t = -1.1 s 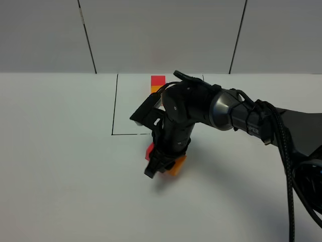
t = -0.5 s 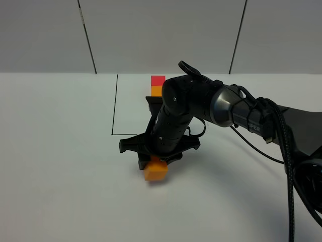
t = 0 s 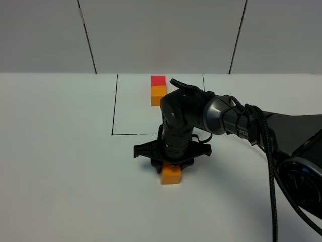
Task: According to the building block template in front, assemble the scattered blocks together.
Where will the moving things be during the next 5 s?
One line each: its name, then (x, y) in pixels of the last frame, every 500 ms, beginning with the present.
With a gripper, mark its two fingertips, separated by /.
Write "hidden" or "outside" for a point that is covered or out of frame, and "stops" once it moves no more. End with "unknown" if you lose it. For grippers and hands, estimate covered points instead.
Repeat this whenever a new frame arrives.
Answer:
orange block: (171, 171) (177, 168) (178, 170) stops
black robot gripper: (159, 172)/(182, 169) (167, 169)/(188, 167) (167, 172)/(189, 169) (167, 174)/(189, 171) (155, 169)/(188, 164) (143, 163)/(187, 158) (181, 102)/(229, 106) (271, 79)/(305, 87) outside outside outside

